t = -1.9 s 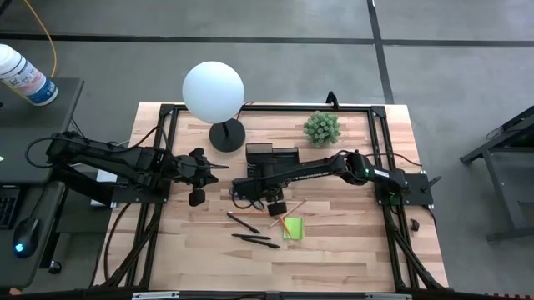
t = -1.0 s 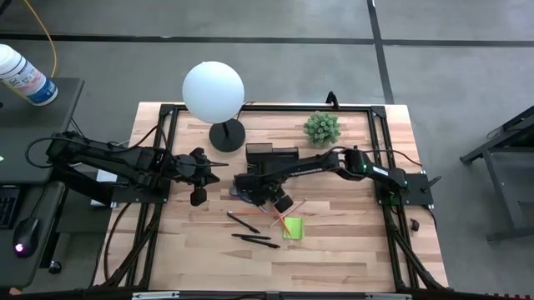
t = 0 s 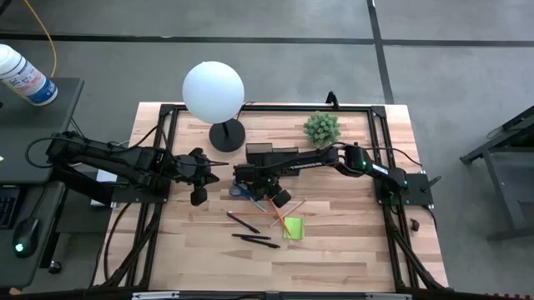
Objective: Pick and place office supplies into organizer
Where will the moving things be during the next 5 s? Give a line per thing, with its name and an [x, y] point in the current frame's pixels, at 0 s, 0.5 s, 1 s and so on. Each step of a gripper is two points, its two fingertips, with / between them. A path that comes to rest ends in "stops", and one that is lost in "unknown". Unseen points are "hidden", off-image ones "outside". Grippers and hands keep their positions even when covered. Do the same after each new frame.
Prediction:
robot's right gripper: [270, 193]/[267, 189] [270, 194]/[267, 190] [270, 194]/[267, 190] [268, 195]/[264, 190] [267, 203]/[264, 200] [269, 201]/[262, 191] [272, 194]/[266, 185] [270, 194]/[265, 185] [271, 193]/[266, 186] [270, 191]/[270, 191] [273, 191]/[273, 191]

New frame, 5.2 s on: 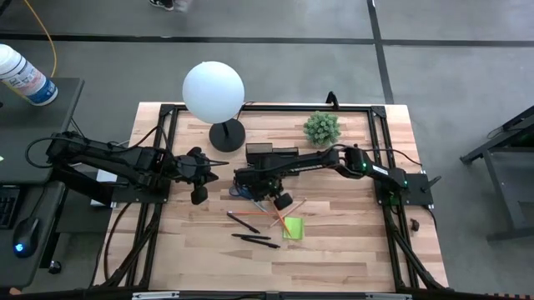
robot's right gripper: [274, 191]/[274, 191] [275, 191]/[275, 191] [275, 192]/[271, 185] [274, 194]/[271, 187] [276, 196]/[273, 190] [276, 194]/[275, 192] [277, 192]/[276, 190] [279, 192]/[278, 190] [271, 184]/[270, 182] [256, 170]/[255, 168] [256, 167]/[256, 166]

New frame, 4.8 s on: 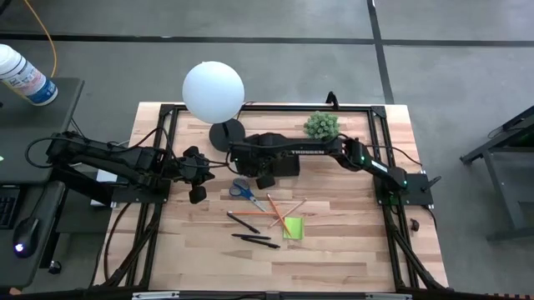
robot's right gripper: [255, 167]/[255, 167] [262, 172]/[262, 171] [273, 193]/[273, 193] [280, 206]/[280, 206] [278, 203]/[278, 202] [305, 207]/[305, 207] [318, 209]/[319, 209] [299, 214]/[306, 213] [298, 222]/[307, 221] stops

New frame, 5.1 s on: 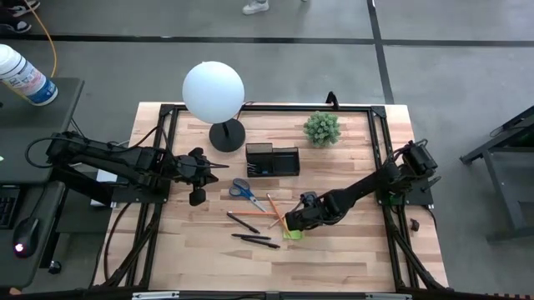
green sticky note pad: [293, 228] [295, 232] [297, 217] [293, 187] [290, 163] stops
robot's right gripper: [299, 224]/[304, 224] [300, 224]/[300, 224] [302, 208]/[302, 208] [296, 183]/[296, 183] [296, 154]/[296, 154] [291, 155]/[291, 155] [291, 155]/[291, 155] [290, 154]/[293, 154] [286, 155]/[291, 155] [285, 168]/[288, 167] [282, 203]/[284, 202]

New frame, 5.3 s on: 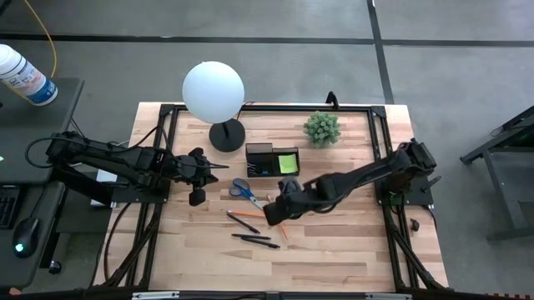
orange pencil: [278, 217] [278, 217] [278, 217] [278, 217] [278, 217] [278, 217] [278, 217] [278, 217] [279, 217] [279, 216] [277, 199]
robot's right gripper: [274, 213]/[277, 212] [265, 227]/[268, 226] [263, 230]/[267, 228] [277, 228]/[285, 225] [278, 226]/[285, 224] [277, 225]/[284, 223] [278, 226]/[284, 224] [278, 228]/[283, 226] [281, 228]/[281, 227] [281, 228]/[281, 227] [279, 208]/[279, 208]

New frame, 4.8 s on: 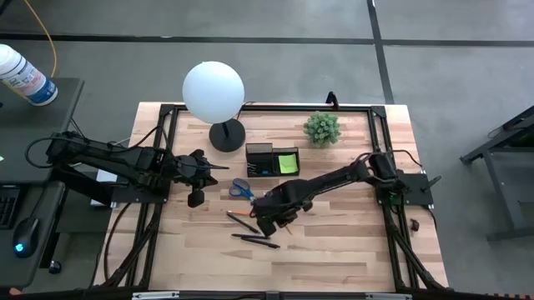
orange pencil: [279, 213] [275, 177] [275, 167] [272, 155] [275, 158] [275, 155] [266, 154] [267, 156] hidden hidden hidden
robot's right gripper: [282, 222]/[282, 221] [279, 185]/[280, 185] [278, 177]/[279, 176] [277, 162]/[277, 162] [280, 166]/[281, 166] [278, 161]/[279, 161] [264, 155]/[264, 155] [263, 156]/[265, 157] [261, 155]/[265, 157] [267, 142]/[271, 144] [277, 175]/[280, 174]

